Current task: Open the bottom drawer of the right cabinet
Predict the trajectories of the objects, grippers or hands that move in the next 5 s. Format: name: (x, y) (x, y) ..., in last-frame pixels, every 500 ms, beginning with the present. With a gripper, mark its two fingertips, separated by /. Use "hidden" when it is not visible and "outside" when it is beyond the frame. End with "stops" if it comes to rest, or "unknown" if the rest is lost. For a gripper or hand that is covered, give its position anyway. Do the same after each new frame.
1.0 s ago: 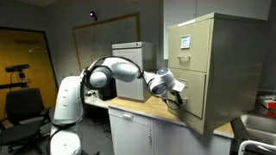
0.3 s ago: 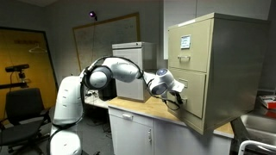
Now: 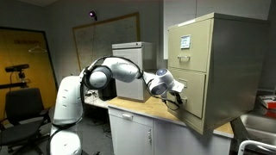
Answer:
beige filing cabinet drawer: (186, 92) (185, 92) (184, 93) (184, 93) (183, 94) (181, 94) (179, 95) (177, 96) (175, 97) (174, 98) (173, 98)
gripper: (181, 101)/(180, 98) (179, 99)/(179, 99) (176, 100)/(176, 99) (176, 100)/(176, 99) (175, 100)/(175, 99) (171, 101)/(171, 100) (166, 103)/(166, 102) (162, 104)/(162, 103) (159, 105)/(159, 104) (157, 105)/(157, 104) (155, 105)/(155, 105)

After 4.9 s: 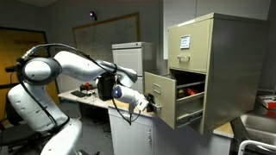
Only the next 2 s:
beige filing cabinet drawer: (173, 98) (171, 99) (169, 100) (168, 102) (171, 100)
gripper: (155, 105)/(155, 104) (152, 107)/(152, 106) (147, 111)/(147, 110) (144, 117)/(147, 110) (149, 118)/(153, 107)

